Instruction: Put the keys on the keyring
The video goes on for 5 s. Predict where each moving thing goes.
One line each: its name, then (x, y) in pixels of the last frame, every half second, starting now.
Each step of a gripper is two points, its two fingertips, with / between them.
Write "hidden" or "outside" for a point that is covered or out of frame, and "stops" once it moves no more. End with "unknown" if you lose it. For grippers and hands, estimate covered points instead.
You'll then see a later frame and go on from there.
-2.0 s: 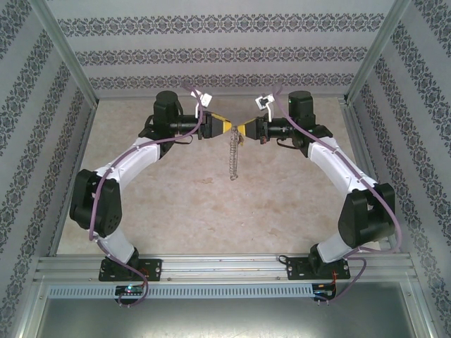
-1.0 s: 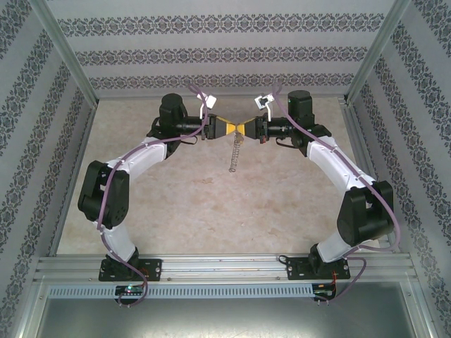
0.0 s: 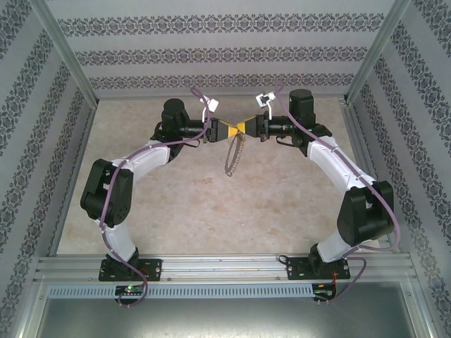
metal keyring plate with small rings: (235, 151) (236, 148) (240, 147) (241, 147) (237, 147) (233, 143) (233, 142) (236, 144) (237, 143) (239, 144) (245, 147)
robot's right gripper: (239, 126)/(239, 126) (251, 124)/(255, 122) (252, 147)/(260, 144) (244, 144)/(252, 139) (243, 138)/(244, 137) (241, 142)/(241, 141) (235, 141)/(235, 141) (246, 141)/(251, 136) (251, 127)/(256, 125) (248, 120)/(251, 120) (245, 122)/(247, 121)

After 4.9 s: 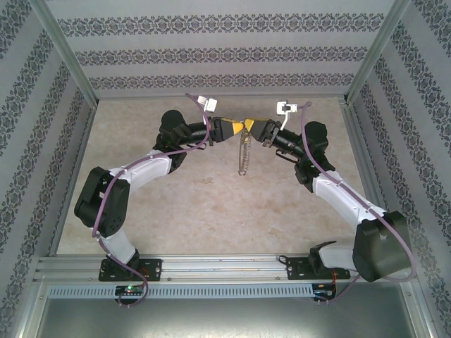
metal keyring plate with small rings: (245, 147) (245, 146) (243, 148) (240, 147) (236, 154) (240, 153) (239, 151) (234, 154) stops
key with yellow tag: (246, 139) (246, 139) (244, 140) (243, 140) (239, 142) (240, 145) stops
robot's left gripper: (242, 126)/(242, 126) (242, 126)/(242, 126) (242, 125)/(242, 126) (234, 120)/(236, 123) (236, 126)/(237, 129) (236, 132)/(237, 135) (235, 130)/(236, 134) (234, 125)/(235, 128) (237, 129)/(238, 131) stops
robot's right gripper: (246, 122)/(248, 121) (244, 122)/(246, 122) (244, 122)/(244, 122) (247, 122)/(247, 122) (242, 127)/(242, 127) stops

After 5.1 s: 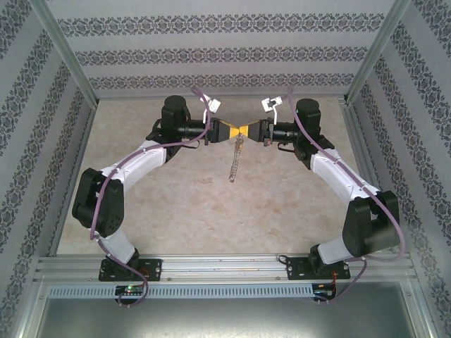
metal keyring plate with small rings: (236, 154) (237, 154) (241, 149) (240, 151) (238, 148) (235, 145) stops
key with yellow tag: (240, 147) (240, 145) (243, 141) (243, 143) (242, 144) (239, 142) (245, 138) (237, 137) stops
robot's left gripper: (238, 132)/(238, 132) (238, 132)/(238, 132) (241, 128)/(241, 128) (243, 129)/(243, 129) (243, 128)/(243, 128) (242, 126)/(242, 126) (239, 123)/(239, 123) stops
robot's right gripper: (240, 130)/(240, 130) (255, 132)/(259, 130) (247, 145)/(254, 140) (240, 144)/(244, 140) (241, 142)/(242, 142) (237, 142)/(237, 142) (248, 142)/(253, 137) (254, 123)/(258, 123) (242, 122)/(245, 123) (240, 120)/(242, 121) (240, 121)/(240, 121)

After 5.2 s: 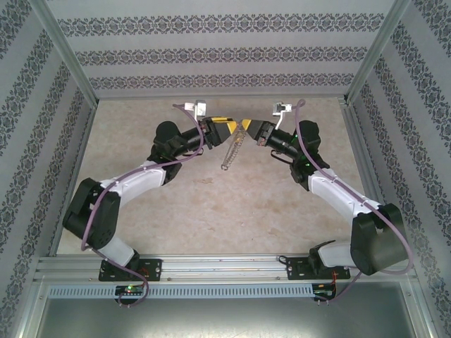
robot's left gripper: (232, 120)/(235, 124) (232, 118)/(235, 123) (233, 126)/(236, 129) (236, 127)/(237, 129) (236, 127)/(237, 128) (236, 127)/(237, 128) (236, 129)/(236, 129) stops
robot's right gripper: (243, 122)/(244, 122) (241, 125)/(241, 125) (240, 127)/(240, 127) (240, 128)/(240, 128) (239, 127)/(239, 126) (239, 126)/(239, 126) (239, 126)/(239, 126) (256, 131)/(260, 129) (245, 151)/(251, 145) (238, 150)/(244, 144) (237, 145)/(238, 144)

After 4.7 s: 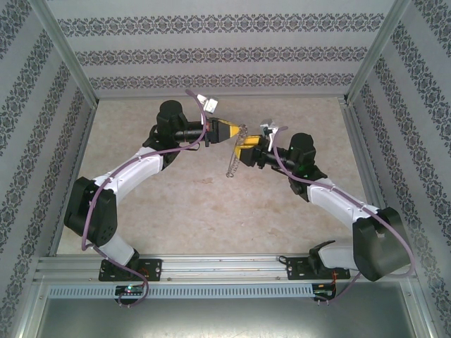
metal keyring plate with small rings: (236, 151) (236, 151) (239, 157) (239, 155) (235, 157) (234, 162) (238, 162) stops
robot's left gripper: (238, 129)/(238, 129) (239, 130)/(239, 130) (239, 135)/(239, 135) (237, 134)/(237, 134) (236, 140)/(236, 140) (236, 143)/(236, 143) stops
robot's right gripper: (235, 148)/(240, 142) (238, 145)/(239, 145) (245, 150)/(246, 150) (242, 148)/(242, 147) (241, 145)/(241, 144) (240, 148)/(241, 148) (243, 147)/(243, 147) (242, 146)/(243, 146) (242, 146)/(243, 145) (242, 145)/(243, 145) (247, 148)/(248, 147)

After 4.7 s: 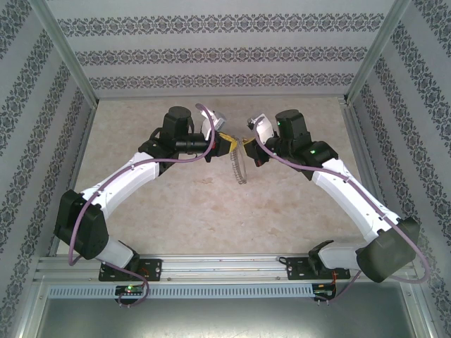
metal keyring plate with small rings: (239, 161) (240, 162) (241, 162) (241, 155) (241, 143) (240, 130) (238, 139) (235, 148) (234, 153) stops
key with yellow tag: (245, 141) (244, 141) (243, 141) (245, 137) (247, 129) (250, 120) (247, 143) (243, 165) (241, 178) stops
robot's left gripper: (236, 144)/(236, 144) (236, 144)/(236, 144) (236, 144)/(236, 144) (236, 144)/(236, 144) (221, 135)/(232, 147) (200, 130)/(219, 141) (196, 131)/(215, 141) (198, 133)/(216, 142) (200, 135)/(217, 143) (165, 135)/(190, 144) (138, 159)/(163, 162)
robot's right gripper: (245, 146)/(245, 146) (247, 147)/(247, 147) (242, 146)/(242, 146) (247, 142)/(248, 141) (248, 139)/(249, 138) (245, 116)/(245, 116) (250, 144)/(250, 143) (242, 170)/(242, 170) (244, 164)/(262, 163) (290, 140)/(316, 145) (308, 148)/(334, 153)

